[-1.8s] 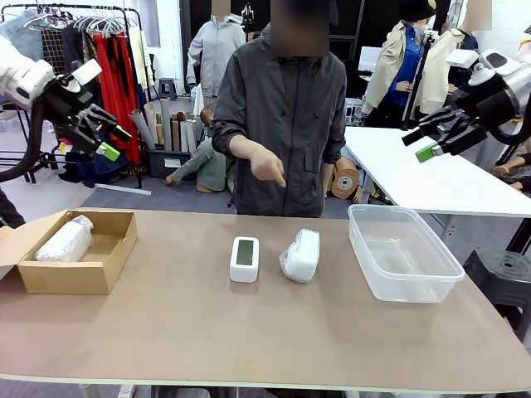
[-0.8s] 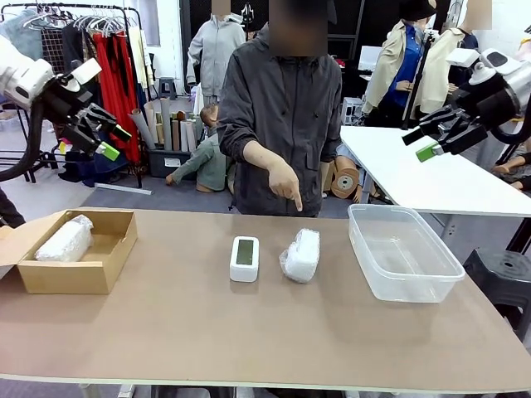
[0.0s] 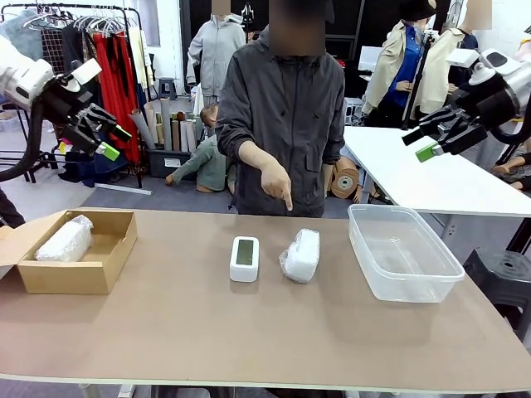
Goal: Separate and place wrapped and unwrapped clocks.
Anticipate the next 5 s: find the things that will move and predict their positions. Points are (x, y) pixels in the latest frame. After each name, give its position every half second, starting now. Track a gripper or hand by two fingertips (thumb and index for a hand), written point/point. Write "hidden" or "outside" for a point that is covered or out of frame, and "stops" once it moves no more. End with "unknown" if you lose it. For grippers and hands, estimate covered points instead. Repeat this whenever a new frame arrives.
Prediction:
robot's left gripper: (118, 157)/(130, 139) (119, 157)/(131, 140) (171, 169)/(177, 152) (213, 198)/(215, 179) (213, 196)/(215, 177) (213, 196)/(215, 177) (245, 212)/(237, 193) (269, 217)/(251, 201) (277, 215)/(258, 201) (279, 217)/(259, 203) (289, 223)/(260, 212)

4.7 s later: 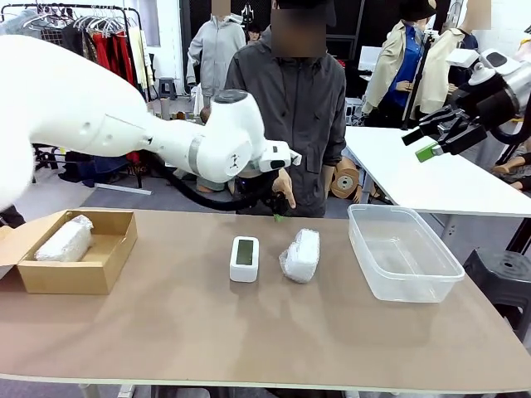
bubble-wrapped clock: (301, 256) (301, 256) (301, 256) (301, 256) (301, 256) (301, 256) (303, 256) (299, 244) (290, 202) (279, 164) (280, 141)
hand on the left: (290, 191)/(295, 207) (290, 191)/(294, 207) (290, 191)/(293, 207) (289, 191)/(291, 207) (287, 191)/(290, 207) outside outside (229, 199)/(223, 210) outside outside outside
robot's left gripper: (280, 219)/(257, 205) (302, 224)/(272, 216) (307, 223)/(277, 217) (314, 228)/(284, 222) (326, 246)/(296, 239) (325, 256)/(294, 248) (322, 254)/(301, 247) (313, 246)/(298, 239) (306, 204)/(291, 196) (293, 164)/(278, 155) (294, 141)/(279, 132)

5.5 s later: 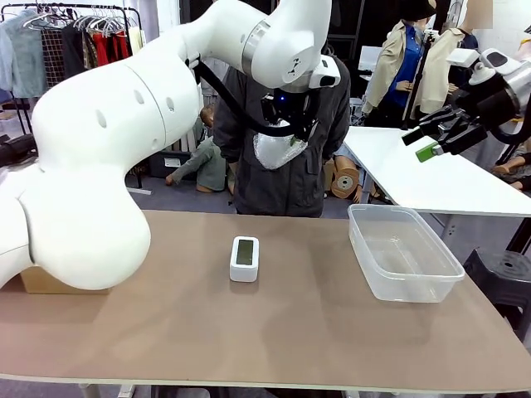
bubble-wrapped clock: (280, 145) (280, 145) (280, 144) (279, 145) (276, 146) (240, 124) (182, 87) (125, 59) (90, 87) (86, 102) (82, 117)
robot's left gripper: (294, 144)/(279, 135) (294, 143)/(278, 134) (294, 144)/(278, 135) (294, 144)/(278, 135) (292, 150)/(276, 141) (275, 122)/(255, 117) (208, 81)/(186, 74) (146, 62)/(121, 52) (115, 93)/(87, 83) (126, 86)/(101, 76) (100, 119)/(74, 110)

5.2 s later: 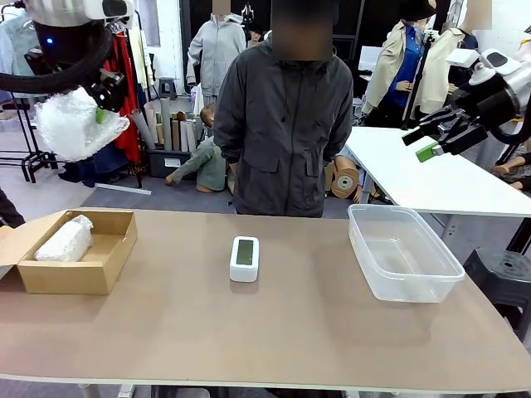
bubble-wrapped clock: (80, 124) (81, 121) (62, 184) (71, 201) (80, 218) (89, 223) (93, 231) (92, 241) (88, 250) stops
robot's left gripper: (102, 120)/(75, 111) (102, 121)/(75, 112) (81, 185)/(55, 180) (88, 215)/(66, 211) (96, 215)/(75, 211) (106, 213)/(86, 209) (107, 222)/(88, 219) (105, 237)/(86, 235) (108, 253)/(88, 251) (113, 253)/(82, 249) (121, 235)/(88, 230)

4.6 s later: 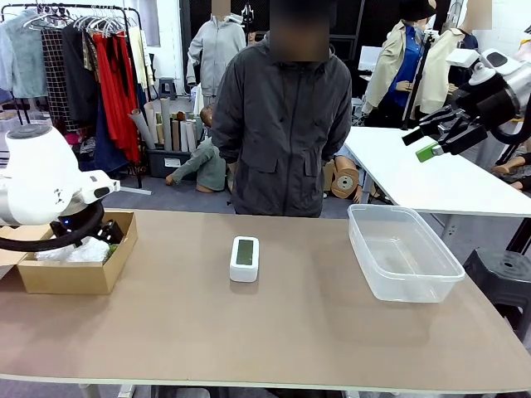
robot's left gripper: (114, 251)/(82, 247) (123, 231)/(90, 227) (125, 230)/(92, 226) (125, 230)/(92, 226) (137, 236)/(107, 232) (143, 208)/(127, 218) (151, 167)/(152, 171) (157, 164)/(172, 149) (156, 168)/(171, 153) (140, 188)/(159, 170) (133, 182)/(148, 162)

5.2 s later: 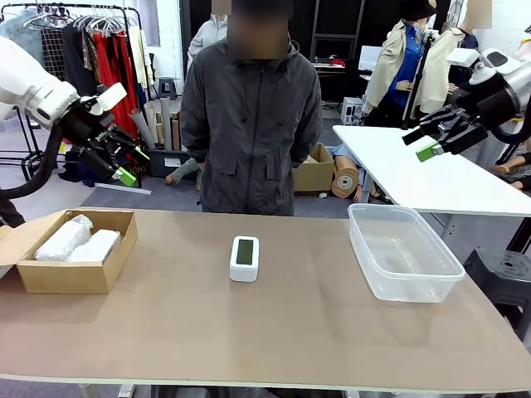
hand on the right: outside outside (304, 221)/(309, 231) (286, 212)/(290, 225) (268, 203)/(270, 219) (254, 197)/(255, 214) stops
robot's right gripper: (405, 143)/(419, 156) (405, 143)/(419, 156) (405, 143)/(419, 156) (405, 143)/(419, 156) (405, 143)/(419, 156) (405, 143)/(419, 156) (405, 143)/(419, 156) (372, 144)/(389, 159) (315, 164)/(317, 176) (292, 192)/(283, 207) (292, 208)/(282, 226)

